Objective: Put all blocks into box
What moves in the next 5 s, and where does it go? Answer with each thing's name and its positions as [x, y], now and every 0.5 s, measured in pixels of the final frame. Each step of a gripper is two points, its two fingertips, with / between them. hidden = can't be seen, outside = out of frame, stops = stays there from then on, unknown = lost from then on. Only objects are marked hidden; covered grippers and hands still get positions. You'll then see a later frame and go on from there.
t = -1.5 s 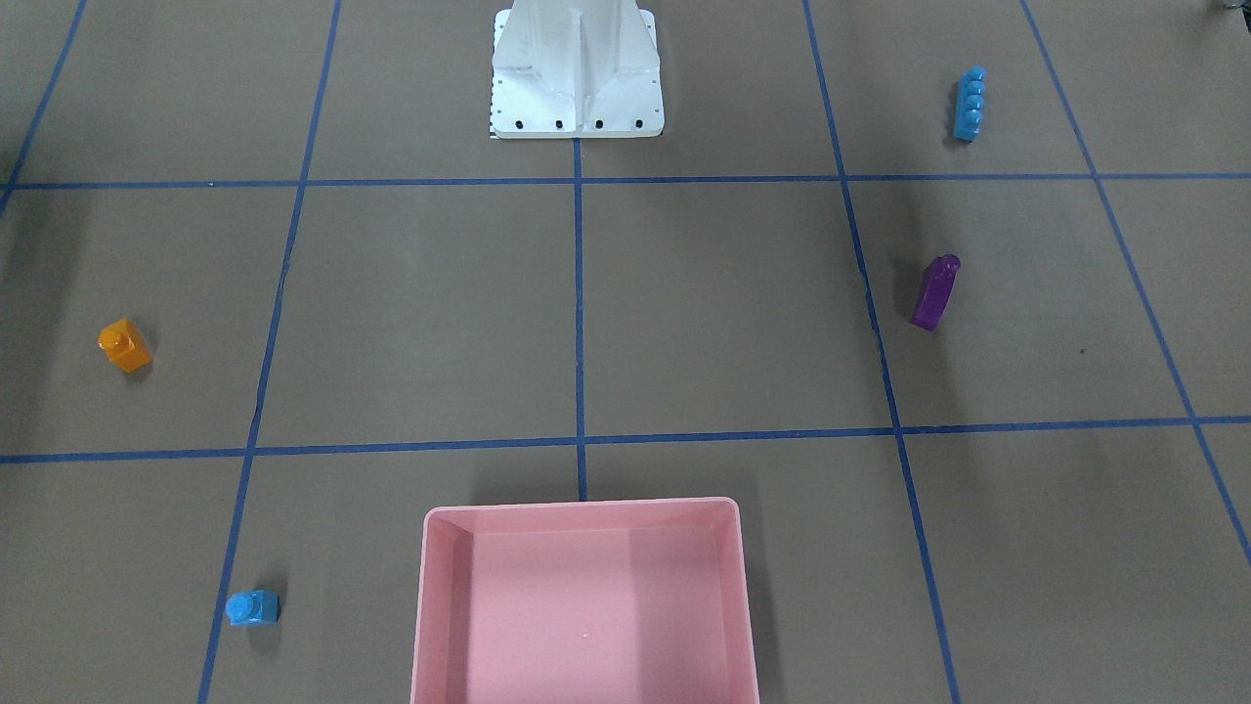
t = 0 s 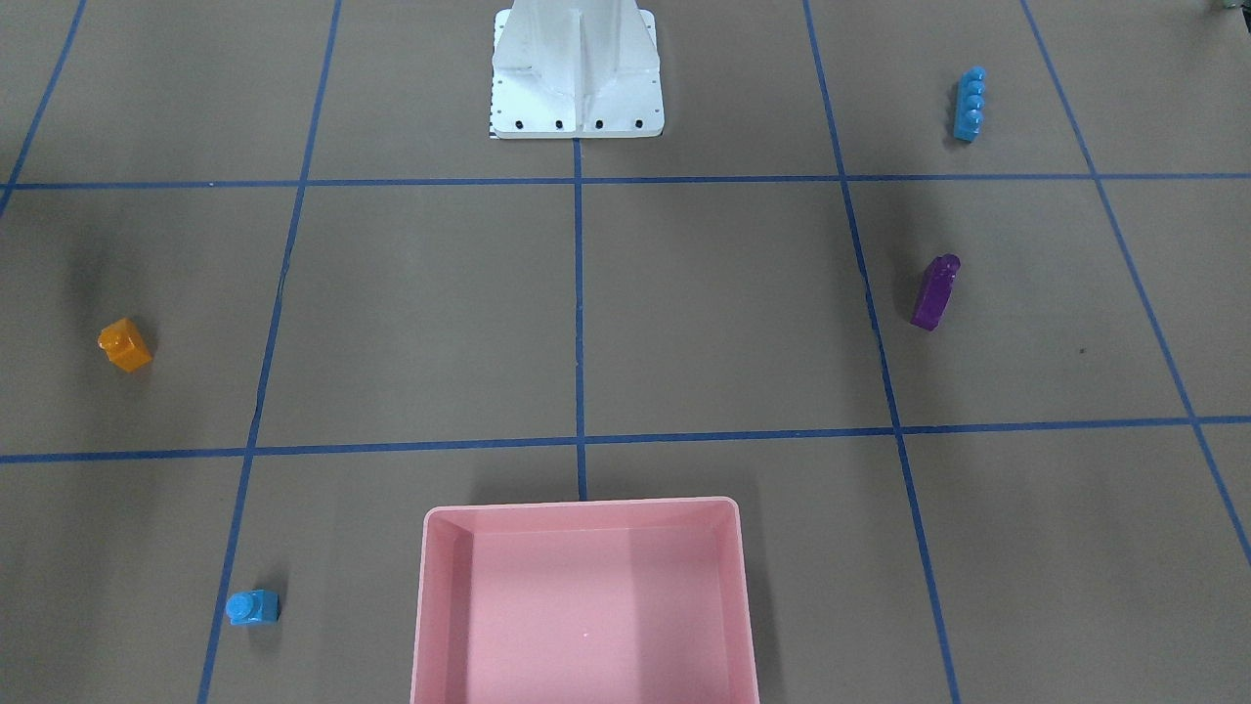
orange block: [125, 346] [125, 346] [125, 346] [126, 347] [128, 347] [129, 349] [129, 349] [130, 348] [131, 347] [158, 362] [192, 379]
robot's left gripper: outside outside outside outside outside outside outside outside/[1201, 254] [1093, 244]/[1022, 229] [1011, 265]/[943, 254] [980, 296]/[916, 284]
robot's right gripper: outside [142, 314]/[62, 343] [152, 314]/[79, 349] [148, 321]/[77, 359] [161, 336]/[96, 372] [142, 339]/[110, 357] [97, 334]/[70, 348] [54, 314]/[23, 326] [117, 333]/[83, 340] [181, 354]/[145, 361] [223, 373]/[186, 379]

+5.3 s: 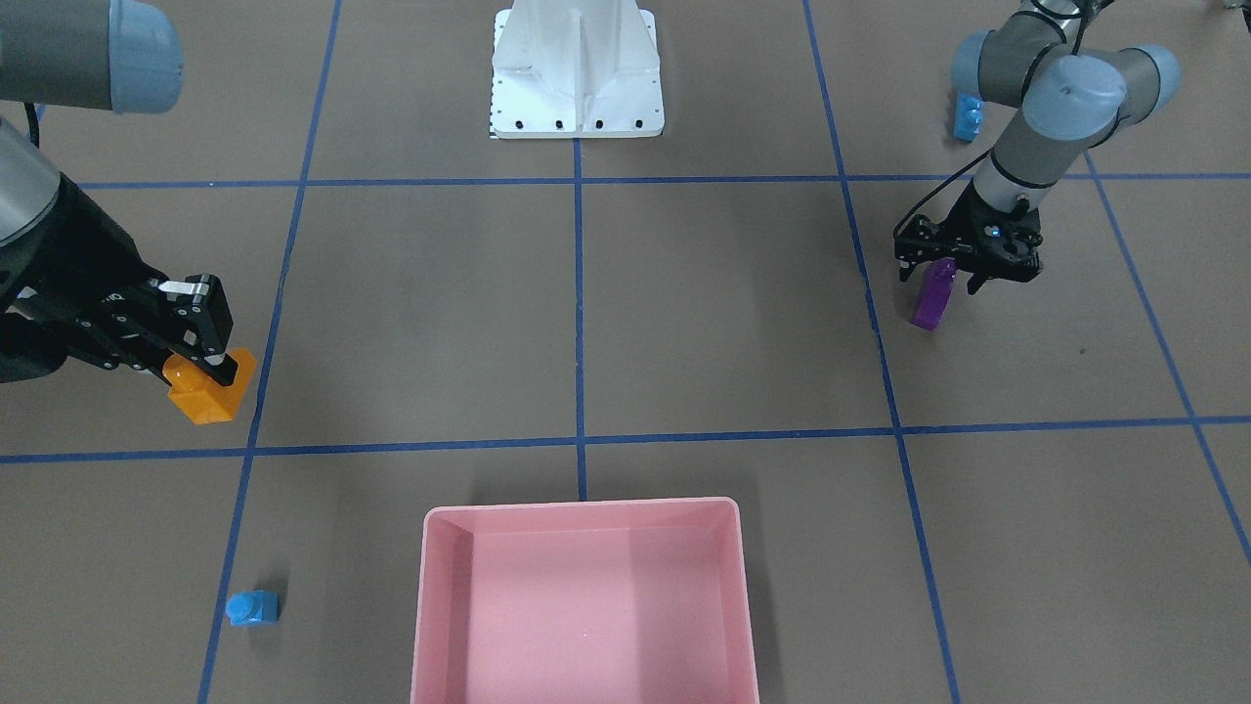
orange block: [209, 385] [222, 392] [236, 401] [310, 461] [424, 547] [520, 616] [559, 636] stops
purple block: [936, 291] [923, 282] [910, 273] [900, 260] [894, 261] [870, 273] [800, 329] [753, 451] [705, 573] [667, 649] [646, 642]
robot's left gripper: [966, 293]/[904, 281] [943, 287]/[902, 278] [920, 268]/[897, 262] [908, 250]/[883, 244] [903, 253]/[878, 247] [879, 273]/[853, 267] [787, 313]/[760, 309] [685, 471]/[654, 477] [685, 616]/[654, 629] [660, 614]/[631, 626] [654, 600]/[599, 619]
robot's right gripper: [231, 378]/[194, 384] [234, 378]/[196, 384] [261, 396]/[222, 402] [378, 541]/[336, 549] [497, 604]/[460, 613] [550, 611]/[513, 619] [509, 623]/[405, 636] [310, 605]/[197, 627] [219, 591]/[120, 612] [256, 600]/[164, 621] [290, 622]/[199, 638]

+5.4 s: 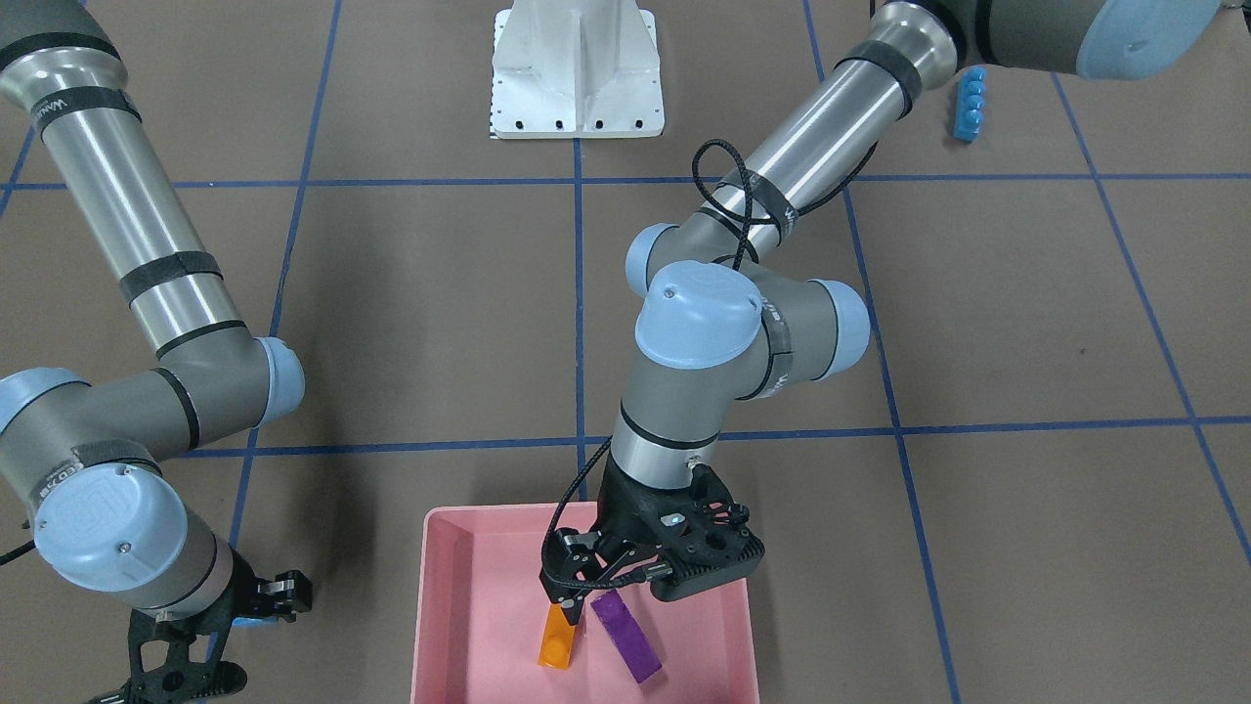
small blue block: [252, 608] [239, 610] [230, 613] [308, 622] hidden hidden hidden hidden [528, 561] stops
robot's left gripper: [655, 590]/[572, 616] [662, 580]/[570, 611] [791, 487]/[692, 510] [979, 338]/[890, 341] [1037, 264]/[950, 261] [1023, 221]/[944, 217] [1024, 173]/[953, 169] [1044, 128]/[978, 124] [1006, 127]/[946, 124] [1001, 127]/[941, 122] [995, 123]/[937, 116]
robot's right gripper: [293, 614]/[210, 627] [267, 618]/[231, 624] [257, 614]/[222, 621] [307, 614]/[269, 623] [493, 648]/[456, 658] [581, 626]/[523, 638] [588, 544]/[478, 545] [362, 402]/[254, 404] [256, 341]/[152, 345] [239, 336]/[136, 341] [237, 336]/[134, 341]

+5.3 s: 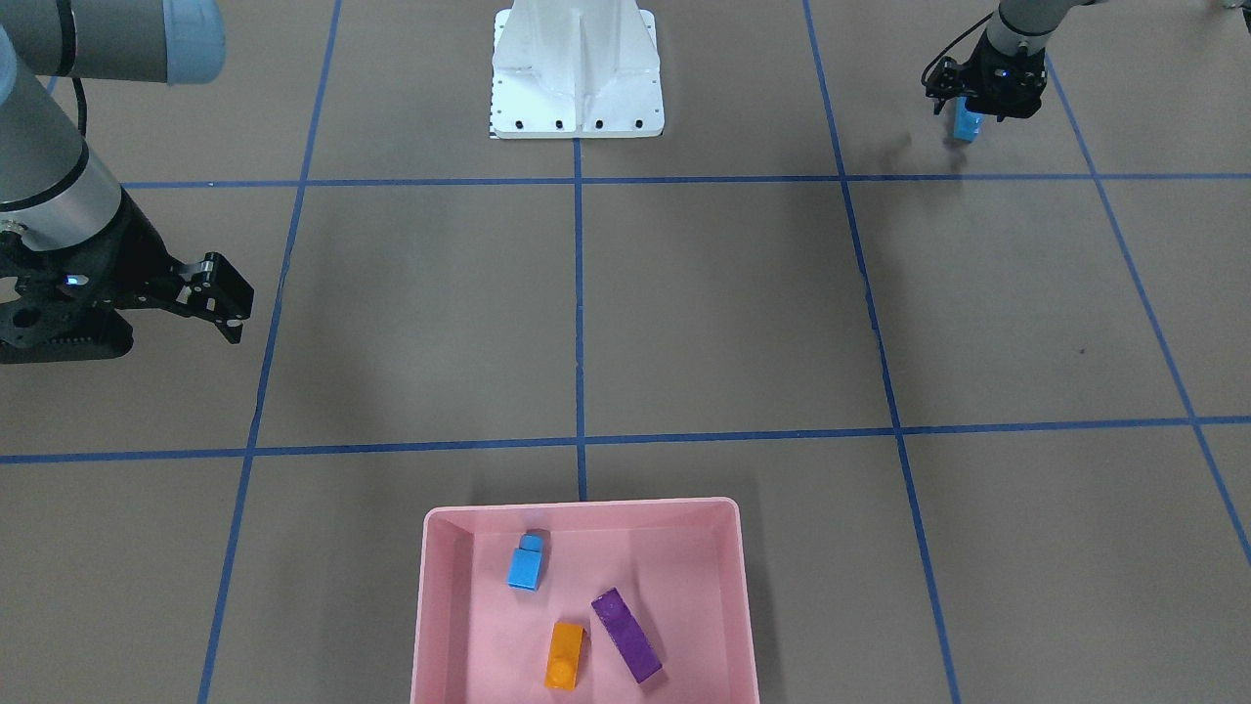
long blue block: [970, 104] [970, 104] [970, 104] [962, 100] [924, 80] [887, 61] [845, 87] [824, 142] [820, 204] [808, 244] [790, 270]
robot's left gripper: [995, 122]/[937, 115] [998, 122]/[940, 115] [995, 122]/[940, 114] [976, 122]/[951, 117] [973, 103]/[953, 99] [907, 74]/[888, 68] [849, 98]/[831, 90] [833, 170]/[816, 162] [837, 241]/[819, 235] [817, 273]/[799, 268] [801, 295]/[782, 290]
robot's right gripper: [236, 336]/[133, 341] [233, 338]/[131, 343] [234, 338]/[132, 343] [234, 337]/[132, 342] [229, 337]/[126, 343] [197, 336]/[94, 345] [82, 303]/outside outside outside outside outside

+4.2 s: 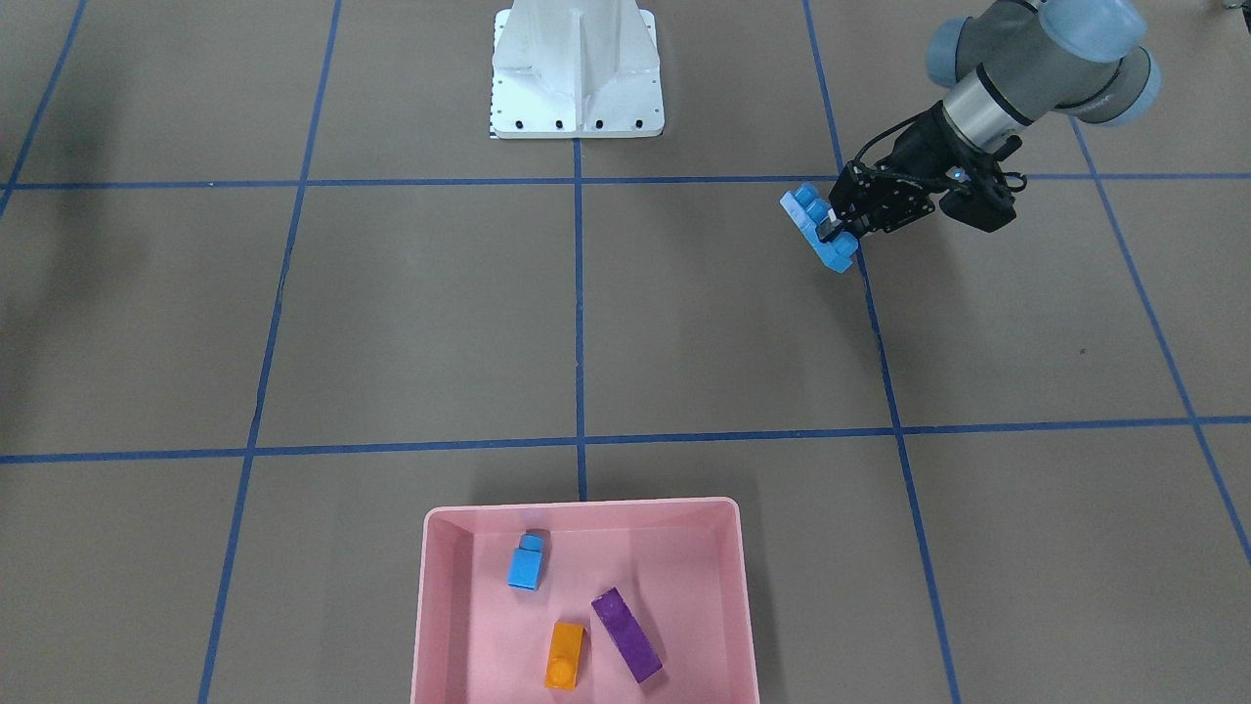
orange block: [565, 655] [565, 655] [565, 655] [565, 655] [565, 655] [565, 655] [565, 655] [565, 655] [560, 666] [556, 676] [551, 686]
small blue block: [528, 561] [528, 561] [528, 561] [528, 561] [528, 561] [528, 561] [528, 561] [528, 561] [517, 555] [507, 550] [497, 544]
long blue block: [819, 227] [801, 253] [783, 280] [773, 304] [780, 322] [717, 381] [645, 459] [615, 591] [593, 594] [572, 597] [550, 600]
robot's left gripper: [834, 257]/[816, 252] [806, 278]/[788, 273] [799, 304]/[781, 299] [793, 325]/[774, 320] [804, 342]/[784, 336] [760, 382]/[739, 378] [671, 483]/[651, 489] [654, 591]/[638, 609] [648, 572]/[616, 604] [703, 549]/[658, 598] [978, 562]/[935, 612]

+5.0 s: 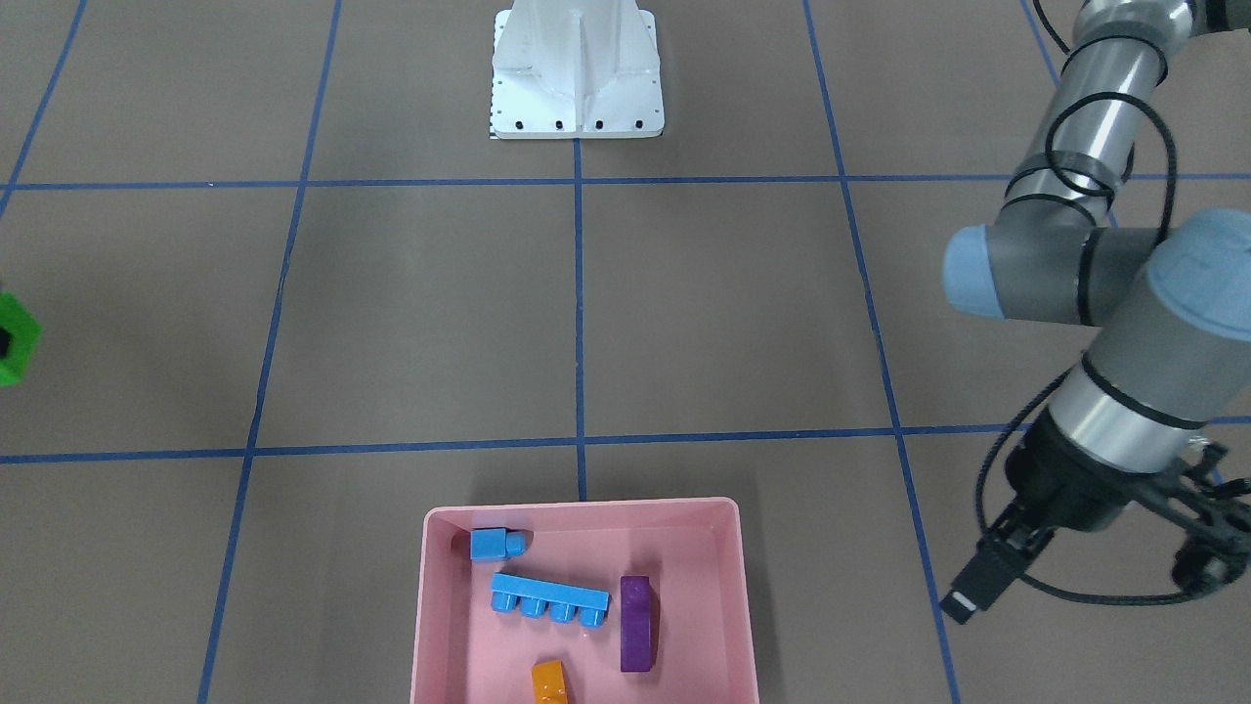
green block: [8, 338] [405, 505] [538, 555] [567, 564] [575, 566] stops
robot's left gripper: [989, 562]/[946, 612] [1179, 564]/[1123, 602] [1202, 558]/[1145, 593] [1203, 524]/[1147, 555] outside/[1246, 491] outside outside outside outside outside outside
robot's right gripper: [19, 355]/outside [454, 509]/[416, 520] [576, 559]/[541, 568] [587, 557]/[498, 575] [332, 494]/[211, 521] outside outside outside outside outside outside

